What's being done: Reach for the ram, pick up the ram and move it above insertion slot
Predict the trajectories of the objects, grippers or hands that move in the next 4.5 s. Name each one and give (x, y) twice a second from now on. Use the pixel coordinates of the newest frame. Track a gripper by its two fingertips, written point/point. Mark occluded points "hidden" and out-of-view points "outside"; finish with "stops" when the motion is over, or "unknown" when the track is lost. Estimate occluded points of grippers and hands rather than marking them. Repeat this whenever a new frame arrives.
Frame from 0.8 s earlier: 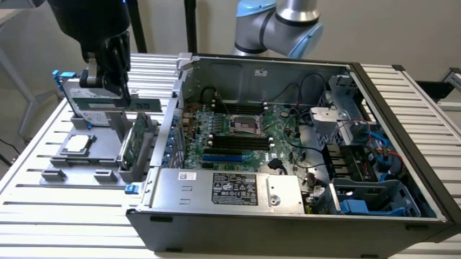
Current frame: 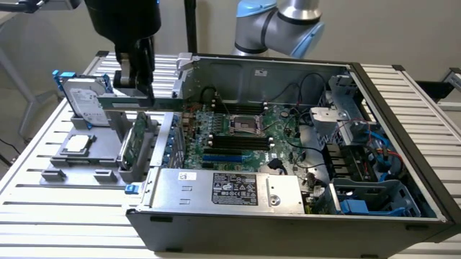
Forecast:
green RAM stick: (141, 104) (156, 104) (170, 104) (184, 104) (199, 106) (213, 107) (224, 106) (231, 102) (234, 96) (238, 89)
gripper: (149, 103)/(149, 105) (164, 103)/(164, 105) (179, 103)/(179, 105) (194, 104)/(194, 105) (208, 104)/(208, 106) (222, 107)/(222, 108) (235, 107)/(235, 109) (242, 103)/(243, 105) (246, 97)/(247, 99) (247, 90)/(247, 91)

